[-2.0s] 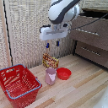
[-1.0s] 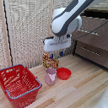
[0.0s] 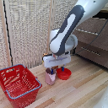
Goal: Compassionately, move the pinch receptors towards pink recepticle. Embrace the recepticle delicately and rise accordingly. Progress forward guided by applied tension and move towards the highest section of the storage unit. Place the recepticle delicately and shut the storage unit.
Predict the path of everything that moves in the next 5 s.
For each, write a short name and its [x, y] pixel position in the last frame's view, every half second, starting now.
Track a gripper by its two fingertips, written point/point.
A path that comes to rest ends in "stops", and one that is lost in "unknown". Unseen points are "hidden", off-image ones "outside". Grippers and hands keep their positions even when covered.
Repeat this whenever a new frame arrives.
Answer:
pink cup: [50, 76] [50, 77] [50, 78] [50, 74] [50, 65] [50, 51] [49, 36] [52, 20] [61, 6] [68, 1] hidden
gripper: [63, 69]/[54, 71] [60, 74]/[51, 77] [57, 75]/[53, 76] [55, 73]/[55, 73] [56, 62]/[55, 62] [55, 50]/[54, 50] [53, 35]/[53, 35] [56, 19]/[56, 19] [67, 5]/[67, 5] outside outside

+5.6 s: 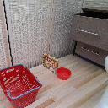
pink cup: hidden [97, 0] [97, 3] [98, 12] hidden hidden hidden hidden hidden hidden hidden
gripper: outside outside outside [105, 8]/[105, 9] [106, 14]/[105, 15] outside/[101, 8] outside outside outside/[87, 2] outside/[86, 3] outside/[84, 5]

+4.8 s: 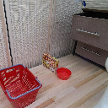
brown fabric drawer: [91, 31] [91, 31] [91, 31] [91, 31] [91, 31] [91, 31] [91, 31] [91, 30] [92, 30] [92, 29] [93, 28]
gripper: outside/[86, 4] [91, 1]/[81, 10] [88, 6]/[78, 16] [88, 10]/[80, 21] [86, 18]/[80, 28] [83, 23]/[80, 33] [85, 25]/[82, 35] [89, 26]/[86, 36] [89, 29]/[87, 34] [89, 30]/[89, 32] [91, 27]/[91, 29]

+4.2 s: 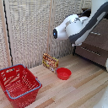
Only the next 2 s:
brown fabric drawer: [92, 30] [93, 29] [94, 28] [96, 27] [98, 26]
gripper: [89, 31]/[89, 32] [90, 29]/[90, 31] [92, 26]/[92, 28] [98, 26]/[98, 27] [102, 25]/[102, 27]

